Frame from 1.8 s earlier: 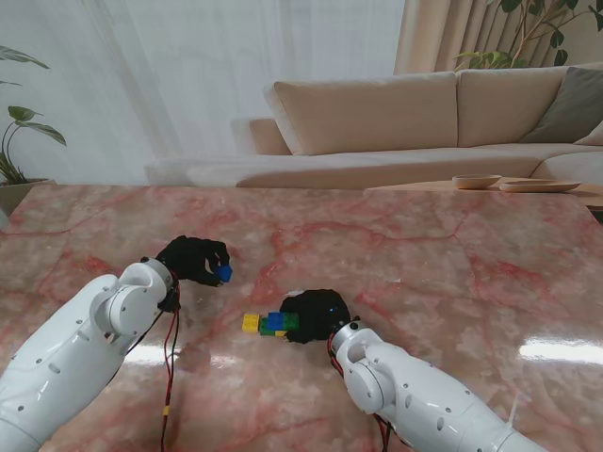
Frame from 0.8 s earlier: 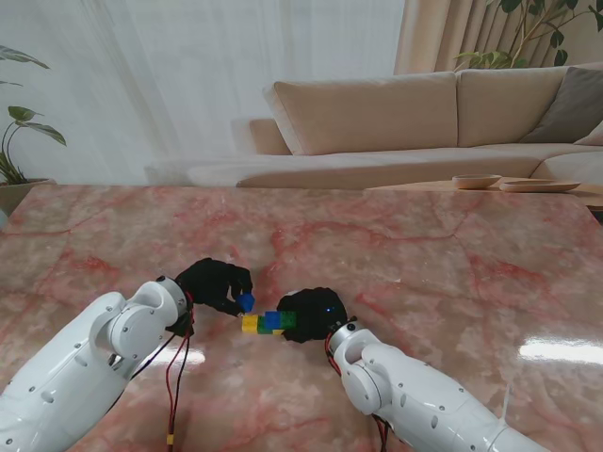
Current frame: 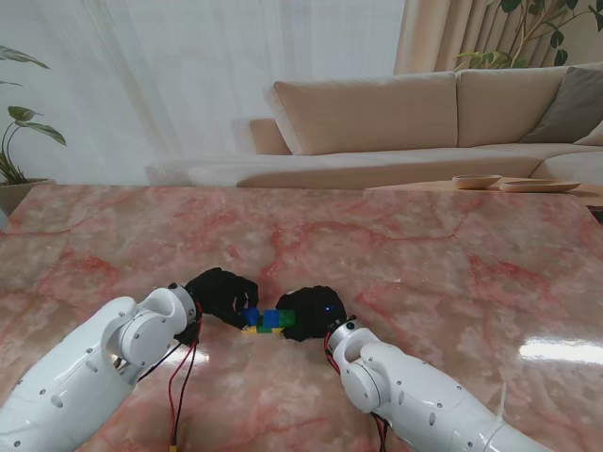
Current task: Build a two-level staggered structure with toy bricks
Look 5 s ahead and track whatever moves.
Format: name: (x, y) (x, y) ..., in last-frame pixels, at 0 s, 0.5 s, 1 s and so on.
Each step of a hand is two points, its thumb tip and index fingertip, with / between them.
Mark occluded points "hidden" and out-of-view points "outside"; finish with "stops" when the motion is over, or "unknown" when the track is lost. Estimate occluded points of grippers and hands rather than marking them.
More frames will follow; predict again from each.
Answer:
left robot hand: (246, 327)/(253, 306) (249, 327)/(255, 307) (251, 328)/(257, 307) (253, 329)/(259, 308) (254, 331)/(259, 309) (254, 331)/(259, 309) (254, 331)/(259, 309) (253, 332)/(259, 309) (257, 318)/(260, 296) (254, 313)/(254, 300) (253, 316)/(253, 306)

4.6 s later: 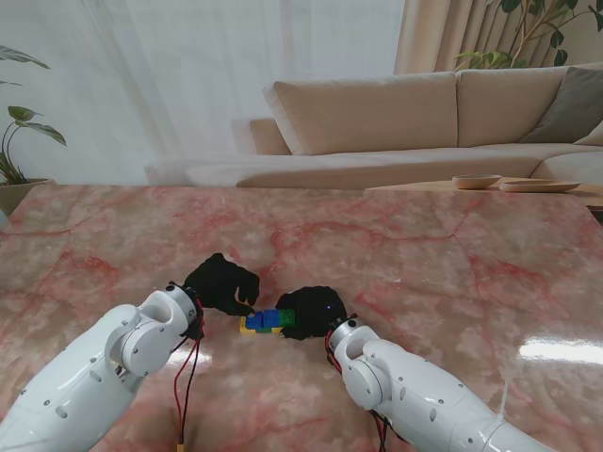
left robot hand: (253, 314)/(252, 303) (253, 317)/(254, 307) (253, 320)/(256, 311) (253, 323)/(257, 315) (255, 325)/(258, 314) (256, 323)/(260, 311) (256, 323)/(261, 311) (256, 322)/(260, 310) (256, 321)/(266, 297) (252, 315)/(264, 282) (251, 304)/(257, 267)
right robot hand: (283, 333)/(276, 308) (283, 333)/(276, 308) (283, 333)/(276, 308) (283, 333)/(276, 308) (283, 333)/(276, 308) (283, 332)/(277, 307) (284, 331)/(277, 306) (284, 331)/(277, 306) (284, 330)/(277, 305) (284, 330)/(276, 303) (281, 335)/(278, 295)

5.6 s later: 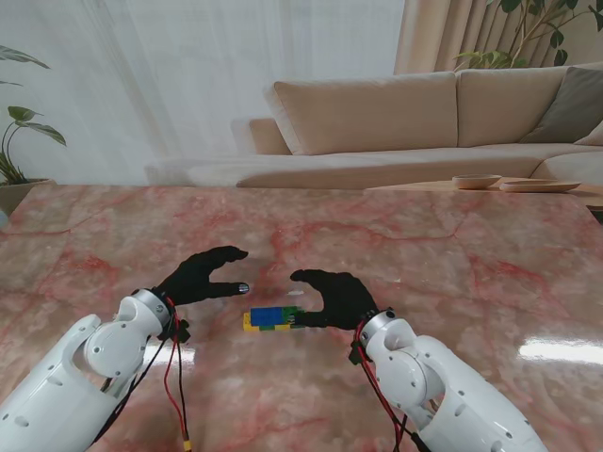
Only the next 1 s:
right robot hand: (290, 319)/(291, 277) (320, 292)/(321, 257) (327, 285)/(328, 253)

